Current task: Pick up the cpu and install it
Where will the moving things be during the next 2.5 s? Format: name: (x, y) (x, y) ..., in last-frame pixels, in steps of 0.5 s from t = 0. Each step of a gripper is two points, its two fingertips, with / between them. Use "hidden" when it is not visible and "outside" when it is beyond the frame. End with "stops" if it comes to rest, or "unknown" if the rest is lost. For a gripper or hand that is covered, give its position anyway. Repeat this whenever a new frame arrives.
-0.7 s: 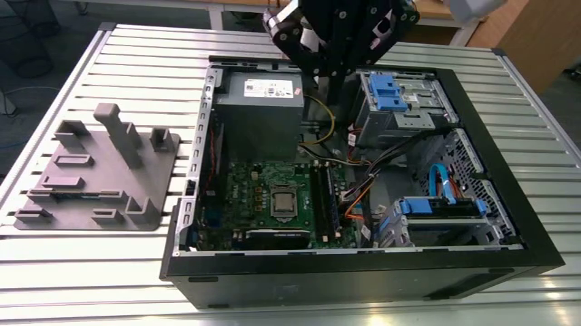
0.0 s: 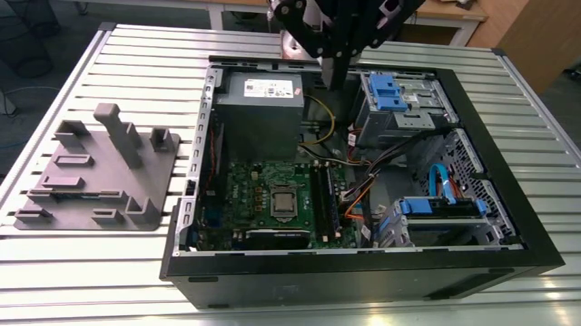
gripper: (335, 89)/(334, 89) (338, 76)/(337, 77) (341, 63)/(340, 63) (344, 48)/(343, 48) (348, 32)/(347, 32) (352, 14)/(351, 15)

